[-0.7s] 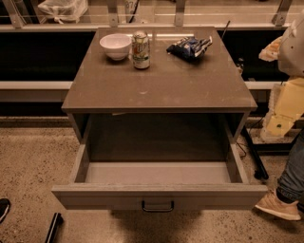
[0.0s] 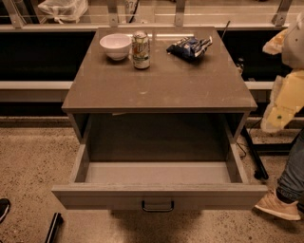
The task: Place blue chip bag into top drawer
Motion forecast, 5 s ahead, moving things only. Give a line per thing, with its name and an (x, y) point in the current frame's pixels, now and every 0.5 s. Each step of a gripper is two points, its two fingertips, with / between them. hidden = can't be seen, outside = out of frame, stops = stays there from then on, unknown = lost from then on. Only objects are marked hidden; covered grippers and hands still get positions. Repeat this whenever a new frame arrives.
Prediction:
blue chip bag: (190, 48) (190, 48) (190, 48) (190, 48) (190, 48) (190, 48) (190, 48) (189, 46) (188, 38) (191, 24) (199, 16)
robot gripper: (264, 49)/(267, 129) (267, 18)/(258, 89) (255, 7)/(240, 68) (241, 6)/(226, 60) (230, 9)/(215, 62) (215, 15)/(203, 65) (203, 27)/(195, 68) (196, 33)/(191, 63) (196, 28)/(193, 44) (203, 14)/(202, 22) (213, 5)/(212, 13)

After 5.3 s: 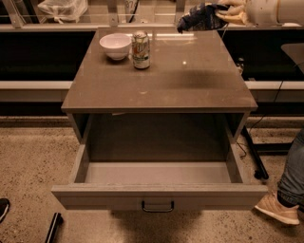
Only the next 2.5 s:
blue chip bag: (202, 18) (187, 36) (176, 72) (171, 106) (170, 124) (171, 134)
robot gripper: (216, 6)/(216, 14) (203, 23)/(202, 32) (194, 59)/(194, 69) (190, 94)/(189, 104) (188, 113)/(188, 122) (187, 122)/(187, 131)

